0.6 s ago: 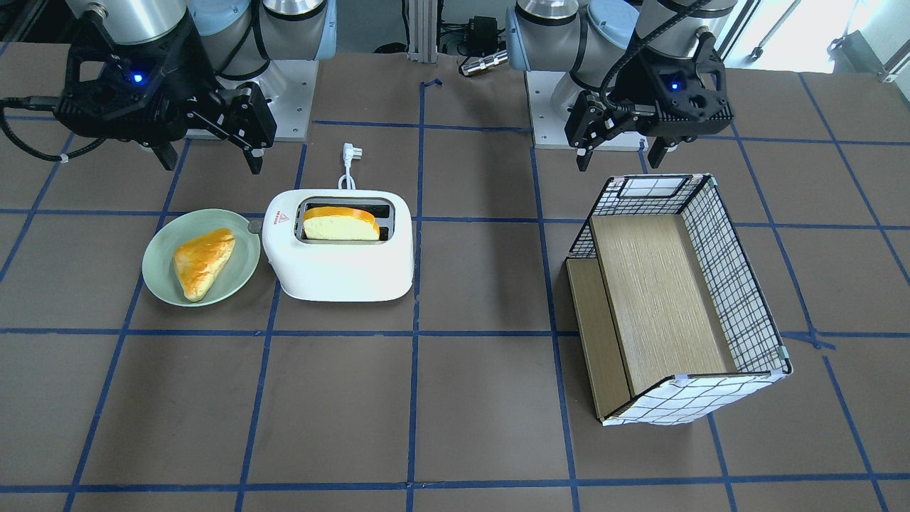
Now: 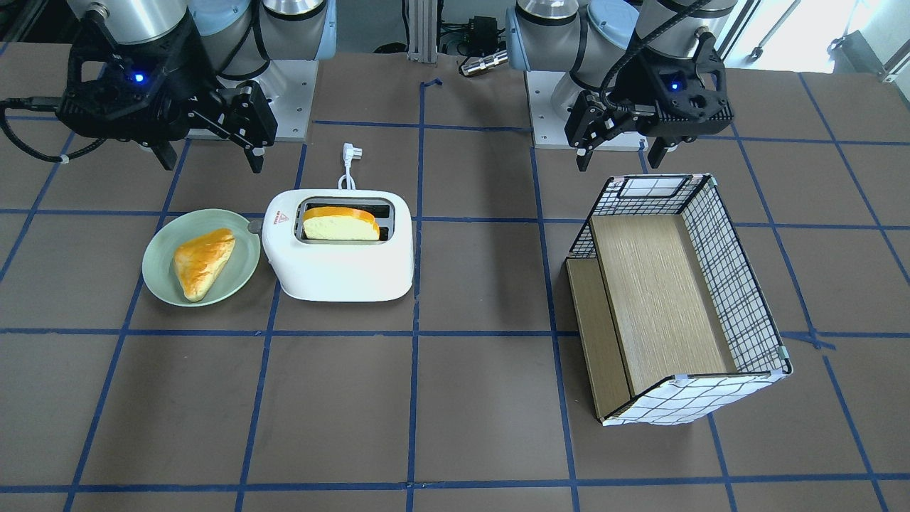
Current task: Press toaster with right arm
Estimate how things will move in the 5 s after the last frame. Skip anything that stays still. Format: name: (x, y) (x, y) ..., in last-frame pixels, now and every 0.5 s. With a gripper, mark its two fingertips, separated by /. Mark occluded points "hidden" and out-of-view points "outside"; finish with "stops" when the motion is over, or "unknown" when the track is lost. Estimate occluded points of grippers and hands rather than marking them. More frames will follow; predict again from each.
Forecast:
robot's right gripper: (255, 168)/(175, 165) (253, 168)/(178, 165) (207, 156)/(189, 156) (209, 175)/(209, 175) (234, 207)/(234, 207) (245, 216)/(245, 216) (251, 220)/(251, 220) (252, 224)/(252, 224) (258, 228)/(258, 228) (258, 235)/(258, 235) (259, 239)/(259, 239)

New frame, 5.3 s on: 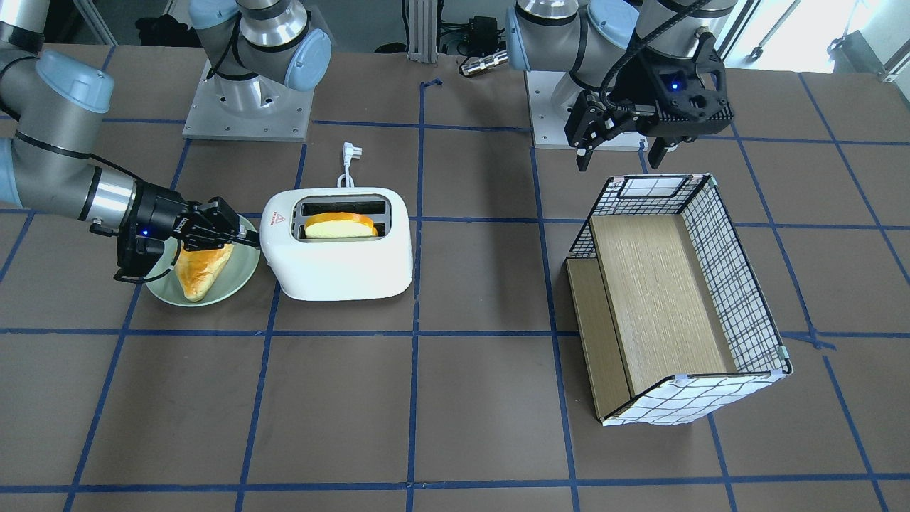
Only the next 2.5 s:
robot's right gripper: (258, 241)/(258, 241) (230, 236)/(230, 236) (187, 206)/(187, 206) (206, 168)/(206, 168) (227, 177)/(226, 177) (256, 206)/(219, 200)

